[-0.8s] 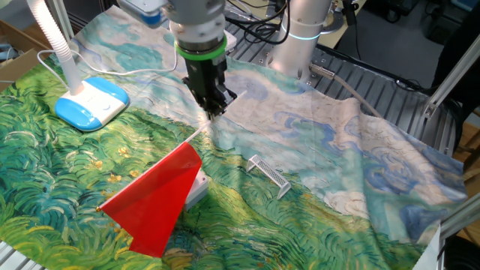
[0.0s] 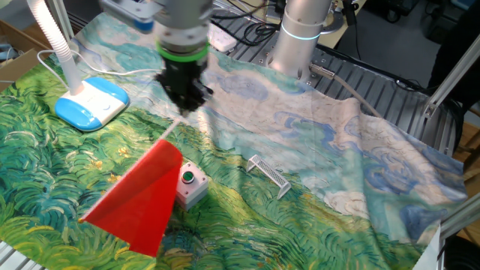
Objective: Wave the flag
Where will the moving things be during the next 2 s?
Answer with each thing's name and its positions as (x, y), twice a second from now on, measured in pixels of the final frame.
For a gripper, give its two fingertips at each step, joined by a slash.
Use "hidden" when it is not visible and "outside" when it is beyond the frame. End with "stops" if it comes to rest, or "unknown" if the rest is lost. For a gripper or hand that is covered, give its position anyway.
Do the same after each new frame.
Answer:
red flag with white pole: (141, 194) (132, 192) (137, 208) stops
gripper: (180, 113)/(179, 113) (169, 110)/(168, 109) (175, 113)/(168, 108) (188, 118)/(175, 109) (187, 119)/(174, 109)

